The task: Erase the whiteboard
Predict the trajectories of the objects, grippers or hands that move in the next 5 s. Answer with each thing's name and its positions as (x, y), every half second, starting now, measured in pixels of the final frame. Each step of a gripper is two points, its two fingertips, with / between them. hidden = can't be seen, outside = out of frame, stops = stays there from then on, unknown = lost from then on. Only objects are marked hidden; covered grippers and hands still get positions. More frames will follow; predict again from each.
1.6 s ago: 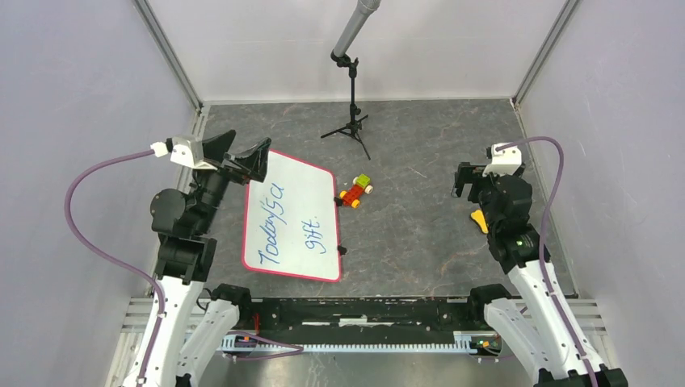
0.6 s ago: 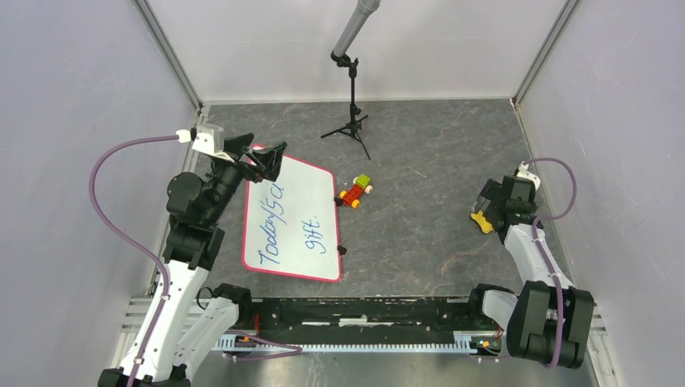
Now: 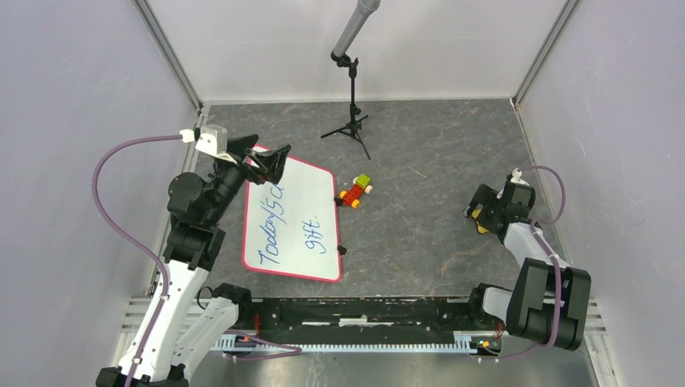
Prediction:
yellow bone-shaped eraser: (482, 221) (479, 221) (476, 221) hidden hidden hidden (409, 207) (328, 208) (305, 200) (292, 198) (281, 192)
robot's left gripper: (258, 134)/(287, 143) (260, 134)/(289, 142) (262, 134)/(291, 143) (264, 134)/(292, 144) (265, 135)/(293, 144) (267, 135)/(295, 145) (269, 136)/(298, 143) (247, 149)/(278, 145) (222, 179)/(252, 167) (238, 191)/(256, 180) (245, 186)/(255, 180)
robot's right gripper: (464, 211)/(489, 225) (460, 218)/(485, 229) (468, 218)/(487, 225) (472, 219)/(485, 223) (473, 218)/(482, 221) (463, 213)/(472, 215) (400, 214)/(407, 213) (328, 215)/(334, 212) (295, 200)/(301, 198) (289, 201)/(295, 199) (282, 195)/(288, 193)

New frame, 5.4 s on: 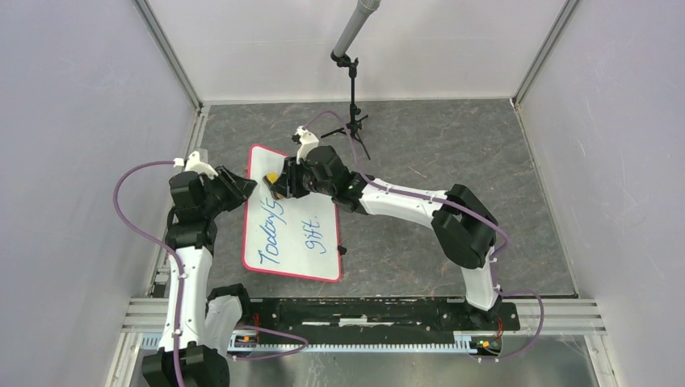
yellow bone-shaped eraser: (273, 184) (270, 185) (271, 185) (278, 185) (283, 185) (266, 179) (284, 172) (265, 177) (272, 173) (286, 172) (272, 186)
robot's right gripper: (273, 187)/(279, 185) (270, 189)/(280, 185) (272, 188)/(278, 185) (281, 189)/(287, 186) (282, 189)/(289, 187) (265, 182)/(272, 179) (294, 177)/(301, 175) (270, 182)/(277, 180) (266, 175)/(273, 173) (287, 175)/(293, 174) (266, 199)/(273, 196)

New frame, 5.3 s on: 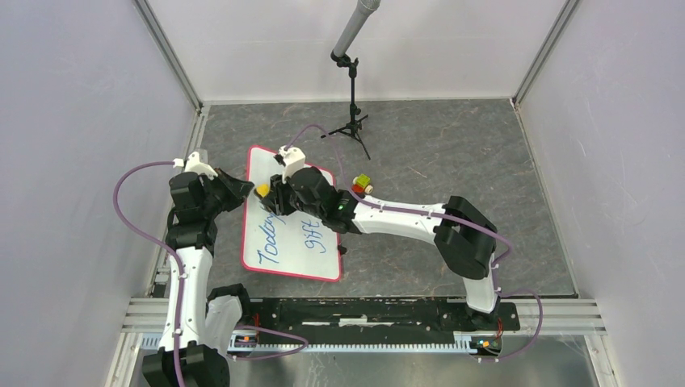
yellow bone-shaped eraser: (264, 195) (282, 195) (262, 198) (273, 199) (287, 200) (263, 216) (281, 218) (264, 224) (263, 227) (264, 228) (260, 238)
robot's right gripper: (264, 200)/(271, 197) (282, 200)/(289, 197) (267, 203)/(274, 199) (269, 207)/(275, 203) (287, 205)/(294, 202) (263, 223)/(270, 218) (286, 223)/(292, 220) (265, 228)/(271, 223) (261, 233)/(267, 227) (271, 231)/(278, 226) (253, 248)/(259, 242)

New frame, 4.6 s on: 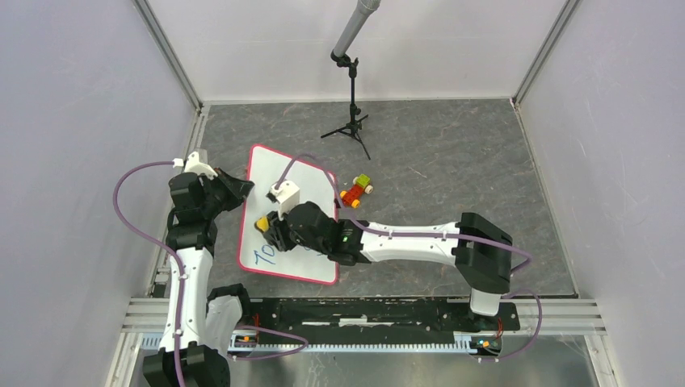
yellow bone-shaped eraser: (263, 228) (258, 243) (258, 247) (250, 254) (276, 258) (253, 258) (264, 260) (274, 259) (286, 253) (304, 243) (310, 250)
robot's right gripper: (265, 234)/(272, 229) (261, 247)/(267, 241) (276, 243)/(282, 238) (251, 260)/(257, 254) (286, 263)/(292, 256) (251, 265)/(256, 257) (262, 265)/(267, 257) (280, 264)/(284, 256) (304, 249)/(310, 244) (307, 247)/(313, 243) (311, 255)/(317, 250)

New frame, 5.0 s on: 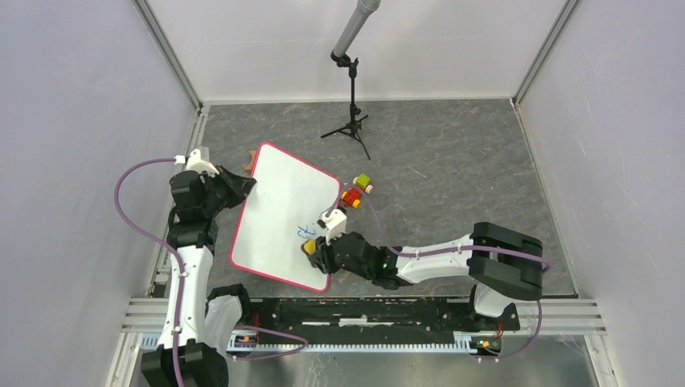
yellow bone-shaped eraser: (310, 250) (308, 247) (303, 238) (317, 230) (306, 223) (319, 215) (325, 214) (333, 211) hidden hidden hidden
robot's right gripper: (311, 255)/(317, 250) (314, 254)/(320, 250) (297, 243)/(302, 239) (316, 236)/(322, 233) (282, 228)/(288, 224) (320, 220)/(326, 218) (321, 222)/(327, 219) (345, 212)/(352, 209) (429, 221)/(436, 221) (420, 224)/(440, 220) (394, 219)/(420, 210)

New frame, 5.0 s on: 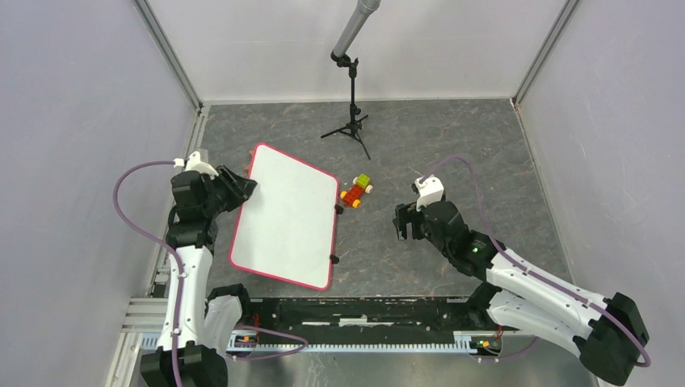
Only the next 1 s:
robot's left gripper: (245, 187)/(254, 181) (231, 165)/(255, 154) (258, 157)/(279, 188)
robot's right gripper: (394, 219)/(420, 210) (422, 190)/(457, 181) (497, 176)/(539, 171)

